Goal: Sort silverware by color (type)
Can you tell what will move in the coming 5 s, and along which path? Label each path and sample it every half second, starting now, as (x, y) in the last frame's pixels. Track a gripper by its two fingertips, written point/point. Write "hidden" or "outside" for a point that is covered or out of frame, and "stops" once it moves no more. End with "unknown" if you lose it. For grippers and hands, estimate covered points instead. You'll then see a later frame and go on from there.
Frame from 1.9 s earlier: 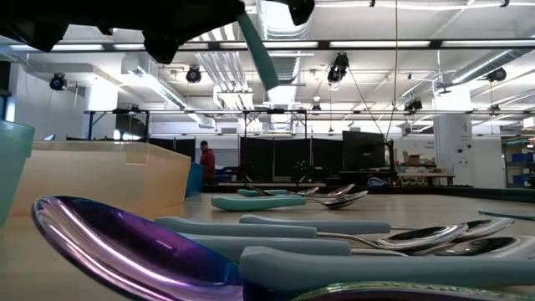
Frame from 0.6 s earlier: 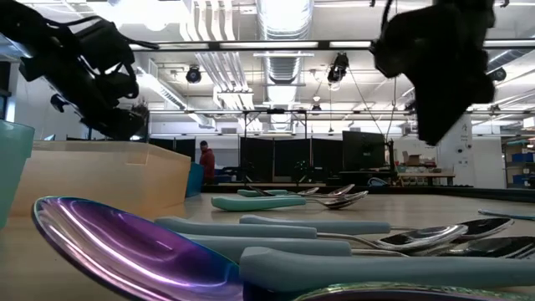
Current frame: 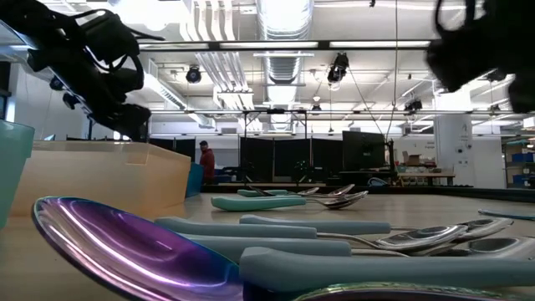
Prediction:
teal-handled spoon: hidden hidden hidden hidden hidden hidden hidden (232, 27) (234, 26) (259, 64) (320, 165)
teal-handled spoon: (286, 201) (286, 201) (286, 201) (286, 201) (286, 201) (286, 201) (286, 201) (286, 201) (286, 201) (280, 201) (266, 201)
grey-handled spoon: (296, 196) (296, 196) (296, 196) (296, 196) (296, 196) (296, 196) (296, 196) (296, 196) (296, 196) (292, 197) (284, 197)
robot's left gripper: (126, 133)/(138, 138) (139, 131)/(151, 133) (145, 120)/(158, 120) (144, 113)/(157, 112) (165, 103)/(173, 97) (182, 88)/(181, 77) (205, 66)/(203, 52) (228, 48)/(227, 36) (236, 40)/(236, 31) (234, 36)/(234, 36) (232, 39)/(232, 39)
robot's right gripper: outside outside outside outside outside (458, 1)/(455, 3) (270, 49)/(270, 49) (231, 21)/(232, 21) (227, 14)/(228, 15) (238, 17)/(240, 22) (285, 17)/(287, 23)

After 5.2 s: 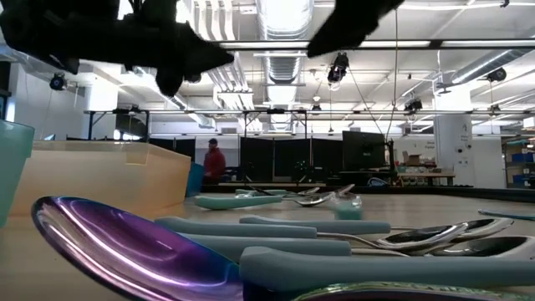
teal-handled spoon: (344, 205) (357, 209) stops
grey-handled spoon: (280, 197) (280, 197) (280, 197) (280, 197) (280, 197) (280, 197) (280, 197) (280, 197) (274, 197) (263, 186) (254, 146)
robot's left gripper: (231, 61)/(231, 61) (226, 100)/(232, 96) (223, 103)/(230, 98) (222, 105)/(229, 99) (208, 113)/(215, 109) (175, 109)/(180, 107) (158, 88)/(161, 85) (154, 81)/(158, 77) (156, 81)/(161, 77) (163, 83)/(168, 78) (195, 89)/(200, 83)
robot's right gripper: (309, 51)/(310, 56) (342, 103)/(344, 102) (411, 136)/(414, 137) (365, 153)/(362, 151) (294, 156)/(294, 152) (246, 169)/(258, 171) (248, 187)/(260, 188) (270, 201)/(282, 199) (274, 201)/(279, 200) (277, 201)/(277, 201) (270, 146)/(271, 146)

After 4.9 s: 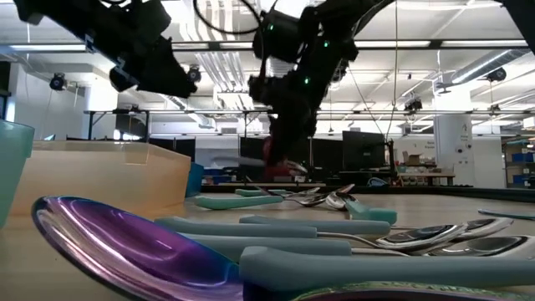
grey-handled spoon: (259, 164) (232, 75) (226, 64) (226, 64) (218, 57) (153, 82) (77, 102) hidden hidden hidden hidden
iridescent purple spoon: (531, 218) (531, 218) (531, 218) (531, 218) (531, 218) (531, 218) (531, 218) (531, 218) (531, 218) (519, 220) (454, 157)
robot's left gripper: (189, 93)/(195, 88) (197, 66)/(200, 54) (200, 54)/(205, 41) (207, 42)/(208, 40) (201, 34)/(201, 32) (162, 66)/(162, 65) (99, 97)/(98, 95) (102, 100)/(96, 94) (126, 72)/(122, 63) (148, 53)/(147, 44) (229, 40)/(230, 22)
robot's right gripper: (273, 162)/(273, 162) (242, 81)/(242, 81) (226, 64)/(226, 64) (226, 63)/(226, 64) (286, 60)/(288, 66) (360, 87)/(360, 93) (464, 154)/(467, 154) outside outside outside outside

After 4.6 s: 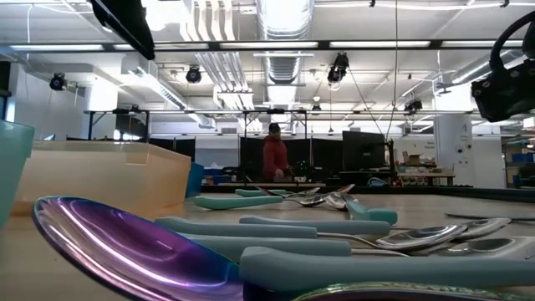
iridescent purple spoon: (517, 220) (439, 141) (367, 75) (332, 59) (329, 55) (326, 57) (287, 58) (189, 17) hidden hidden hidden
robot's left gripper: (152, 59)/(151, 50) (240, 35)/(242, 15) (272, 39)/(276, 23) (286, 22)/(292, 7) outside outside (284, 11)/(284, 11) outside outside outside outside
robot's right gripper: outside (497, 165)/(497, 165) (342, 64)/(342, 64) (315, 46)/(315, 47) (311, 40)/(311, 40) (309, 33)/(311, 34) (347, 19)/(349, 32) (458, 97)/(454, 110) (523, 155)/(514, 164) (426, 158)/(432, 169) (366, 202)/(381, 209)

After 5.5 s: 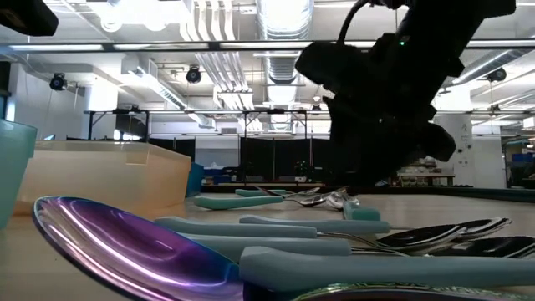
teal-handled spoon: (354, 209) (376, 209) (395, 194) (373, 125) (297, 59) (265, 52) (244, 60) (196, 102) (162, 132) hidden hidden
robot's left gripper: outside outside (102, 49)/(90, 41) (218, 54)/(217, 44) (244, 23)/(246, 12) outside (251, 14)/(251, 14) (203, 95)/(203, 95) (154, 131)/(154, 131) (148, 136)/(151, 139) (160, 138)/(167, 139)
robot's right gripper: (328, 187)/(349, 194) (360, 219)/(375, 216) (411, 217)/(412, 216) (342, 108)/(344, 109) (271, 47)/(272, 49) (261, 32)/(262, 34) (275, 39)/(281, 46) (359, 101)/(362, 99) (460, 126)/(456, 125) (435, 146)/(428, 145) (410, 161)/(394, 166)

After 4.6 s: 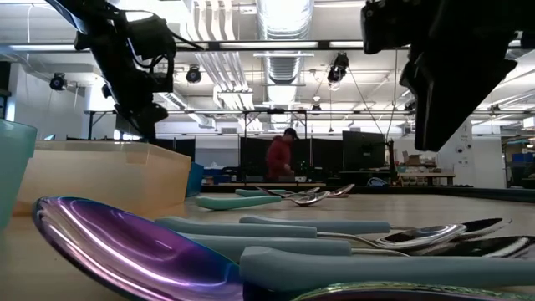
grey-handled spoon: (309, 234) (309, 234) (306, 233) (289, 227) (381, 196) (329, 118) (276, 64) (261, 54) (260, 53) (232, 60) (163, 86)
grey-handled spoon: (374, 227) (374, 227) (372, 227) (361, 224) (353, 224) (358, 223) stops
robot's left gripper: (147, 135)/(152, 139) (166, 134)/(174, 134) (188, 109)/(194, 104) (195, 89)/(201, 82) (192, 77)/(192, 62) (194, 72)/(192, 60) (245, 49)/(250, 38) (248, 29)/(254, 20) (254, 17)/(255, 14) (243, 10)/(243, 10) (175, 56)/(175, 56)
robot's right gripper: (429, 151)/(421, 150) (406, 164)/(388, 170) (384, 225)/(361, 222) (359, 238)/(350, 235) (383, 204)/(381, 204) (323, 127)/(322, 127) (269, 66)/(270, 66) (254, 51)/(255, 51) (253, 52)/(254, 52) (250, 42)/(256, 41) (264, 62)/(272, 59)

